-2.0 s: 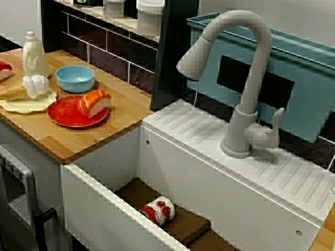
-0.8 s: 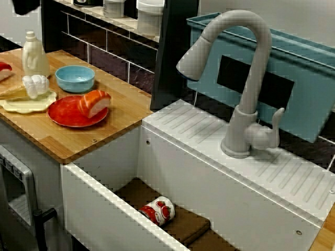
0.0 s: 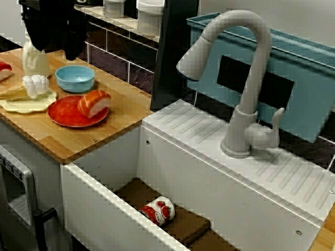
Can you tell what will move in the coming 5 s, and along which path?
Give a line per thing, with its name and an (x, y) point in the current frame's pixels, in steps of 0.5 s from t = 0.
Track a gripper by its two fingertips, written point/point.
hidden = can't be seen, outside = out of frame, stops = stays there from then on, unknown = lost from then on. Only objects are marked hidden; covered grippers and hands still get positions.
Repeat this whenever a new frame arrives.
salmon sushi piece: (94, 104) (95, 104) (96, 104) (98, 103) (97, 102) (97, 102) (97, 102) (97, 102) (94, 101) (88, 101) (86, 105)
black robot gripper: (40, 49)/(71, 59) (46, 54)/(75, 63) (56, 72)/(84, 82) (64, 85)/(90, 95) (63, 73)/(87, 84) (69, 71)/(92, 84) (77, 76)/(98, 90) (82, 88)/(103, 102) (81, 93)/(99, 105) (76, 93)/(87, 100) (69, 93)/(75, 96)

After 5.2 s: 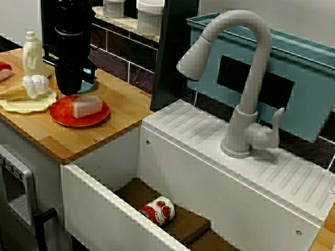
salmon sushi piece: (86, 106) (86, 106) (86, 106) (86, 106) (86, 106) (85, 106) (81, 105) (78, 96) (76, 72) (74, 56) (72, 60)
black robot gripper: (66, 94)/(70, 95) (61, 84)/(77, 92) (63, 81)/(83, 94) (67, 87)/(86, 100) (68, 92)/(86, 105) (66, 98)/(84, 111) (63, 101)/(80, 114) (59, 94)/(76, 105) (58, 70)/(75, 81) (57, 55)/(74, 64) (54, 57)/(73, 67)

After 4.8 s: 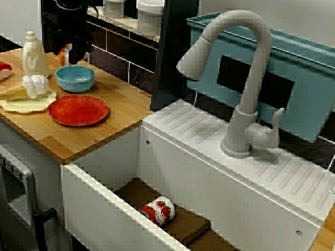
salmon sushi piece: (73, 54) (72, 69) (74, 76) stops
black robot gripper: (57, 53)/(73, 63) (50, 62)/(72, 73) (46, 65)/(69, 76) (40, 58)/(64, 68) (35, 58)/(56, 71) (35, 57)/(48, 69) (35, 55)/(40, 67) (29, 61)/(34, 74) (17, 62)/(23, 76) (6, 64)/(13, 77) (6, 71)/(16, 85)

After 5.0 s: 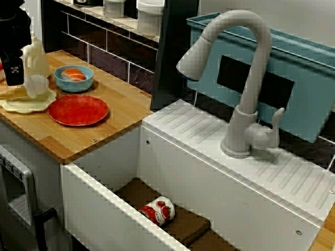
black robot gripper: (6, 71)/(16, 85) (7, 79)/(16, 94) (7, 84)/(16, 98) (7, 83)/(15, 97) (8, 80)/(16, 94) (9, 79)/(18, 93) (9, 80)/(18, 94) (9, 81)/(18, 96) (9, 83)/(18, 97) (9, 84)/(18, 98) (11, 89)/(17, 99)

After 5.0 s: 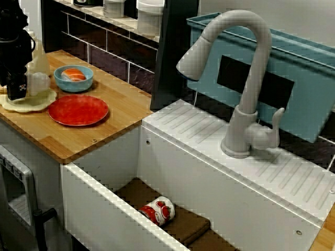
toy ice cream cone: (28, 85) (26, 83) (26, 83) (51, 73) (78, 64) (97, 58) (114, 61) (173, 140) (233, 218) (256, 250) (256, 250)
black robot gripper: (11, 89)/(17, 99) (11, 90)/(15, 98) (11, 89)/(14, 97) (35, 79)/(38, 86) (61, 70)/(65, 77) (78, 65)/(82, 72) (93, 68)/(97, 76) (94, 70)/(103, 82) (95, 72)/(108, 88) (90, 69)/(105, 85) (75, 60)/(93, 76)

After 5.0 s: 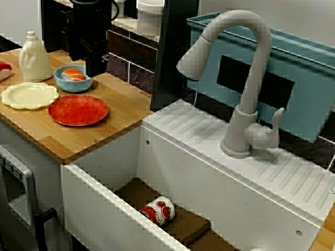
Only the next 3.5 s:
black robot gripper: (75, 60)/(93, 76) (63, 61)/(86, 74) (53, 64)/(81, 73) (41, 66)/(73, 72) (35, 72)/(67, 76) (32, 80)/(65, 82) (32, 77)/(65, 81) (29, 74)/(59, 80)

